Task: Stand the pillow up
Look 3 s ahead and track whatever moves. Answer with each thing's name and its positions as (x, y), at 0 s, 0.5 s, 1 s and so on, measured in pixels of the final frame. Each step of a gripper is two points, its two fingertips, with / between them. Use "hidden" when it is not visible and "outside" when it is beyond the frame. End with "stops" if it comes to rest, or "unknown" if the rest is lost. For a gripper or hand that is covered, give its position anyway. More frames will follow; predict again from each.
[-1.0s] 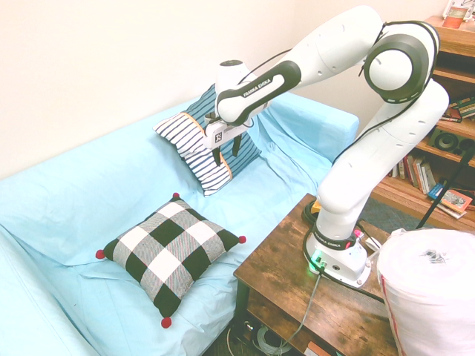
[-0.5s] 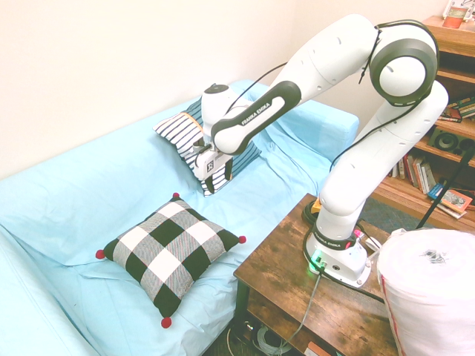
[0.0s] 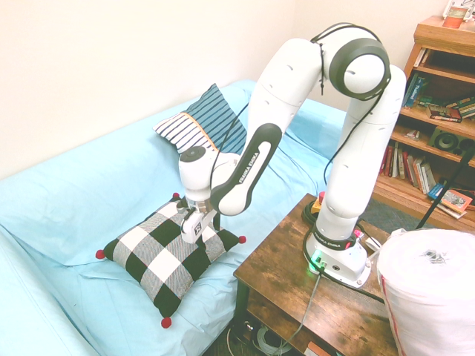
black and white checkered pillow: (170, 251) (170, 251) (168, 251) (160, 244) (137, 216) (121, 202) (115, 199)
robot gripper: (203, 248)/(217, 231) (197, 282)/(215, 259) (203, 293)/(217, 273) (183, 271)/(197, 254) (141, 210)/(157, 198) (113, 182)/(132, 172) (118, 168)/(138, 157)

